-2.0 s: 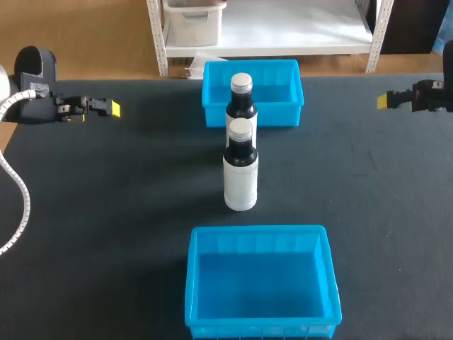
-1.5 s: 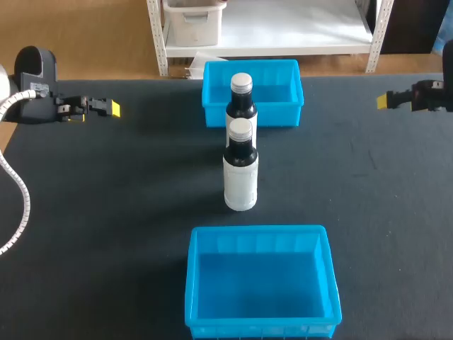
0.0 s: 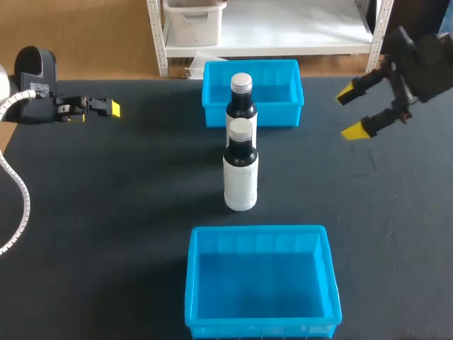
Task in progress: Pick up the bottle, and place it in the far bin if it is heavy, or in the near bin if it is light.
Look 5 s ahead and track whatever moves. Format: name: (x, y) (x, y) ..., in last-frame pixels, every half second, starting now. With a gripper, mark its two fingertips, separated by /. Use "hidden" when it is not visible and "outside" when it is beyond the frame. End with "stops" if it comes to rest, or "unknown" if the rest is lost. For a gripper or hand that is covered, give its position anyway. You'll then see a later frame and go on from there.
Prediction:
dark bottle with white label and cap: (241, 167) (241, 167) (241, 167) (241, 167) (241, 167) (241, 167) (241, 168) (254, 157) (273, 141) (292, 126) (280, 146)
robot's right gripper: (344, 133)/(338, 102) (292, 156)/(291, 124) (263, 160)/(261, 128) (248, 159)/(246, 128) (236, 161)/(234, 131) (233, 161)/(231, 132) (232, 154)/(231, 140) (233, 151)/(232, 136) (254, 124)/(254, 109) (282, 108)/(283, 93) (291, 116)/(291, 99)

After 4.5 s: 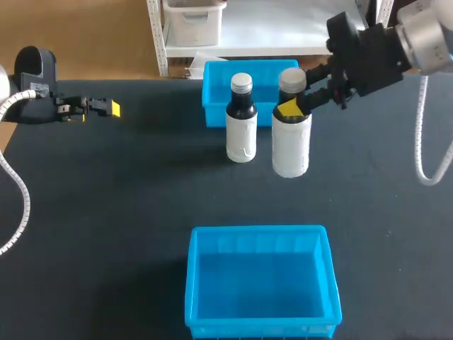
dark bottle with white label and cap: (292, 126) (280, 146) (269, 166) (258, 186) (242, 213) (226, 240) (230, 244) (235, 248) (233, 251) stops
robot's right gripper: (282, 108)/(283, 93) (291, 116)/(291, 99) (272, 146)/(268, 126) (250, 174)/(242, 153) (234, 202)/(222, 181) (221, 231)/(207, 211) (226, 236)/(212, 216) (231, 243)/(218, 224) (229, 244)/(216, 224) (228, 246)/(215, 227) (230, 250)/(213, 225)

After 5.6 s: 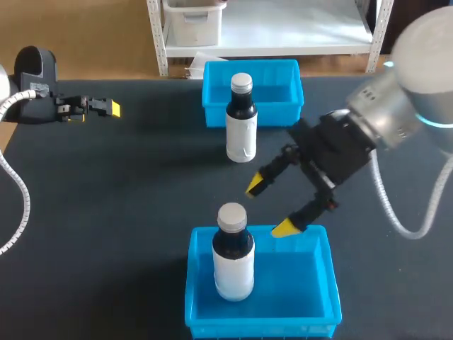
robot's right gripper: (269, 234)/(247, 196) (307, 173)/(299, 138) (293, 129)/(293, 98) (277, 111)/(277, 83) (258, 108)/(255, 82) (245, 109)/(242, 84) (242, 108)/(239, 83) (239, 110)/(235, 85) (238, 109)/(236, 89) (237, 105)/(235, 93) (240, 98)/(238, 86)

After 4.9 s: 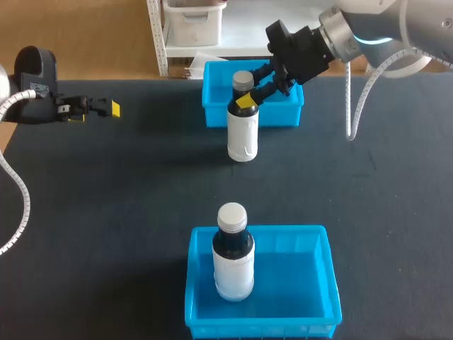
dark bottle with white label and cap: (243, 119) (254, 106) (284, 98) (310, 93) (305, 76) (291, 56) (267, 44) (240, 47) (231, 53) (229, 61) (229, 65)
robot's right gripper: (238, 102)/(237, 90) (250, 87)/(248, 75) (280, 80)/(279, 68) (308, 75)/(309, 62) (322, 65)/(325, 52) (300, 35)/(303, 22) (260, 24)/(262, 11) (232, 28)/(234, 16) (224, 35)/(226, 23) (221, 44)/(225, 33) (222, 52)/(227, 41)

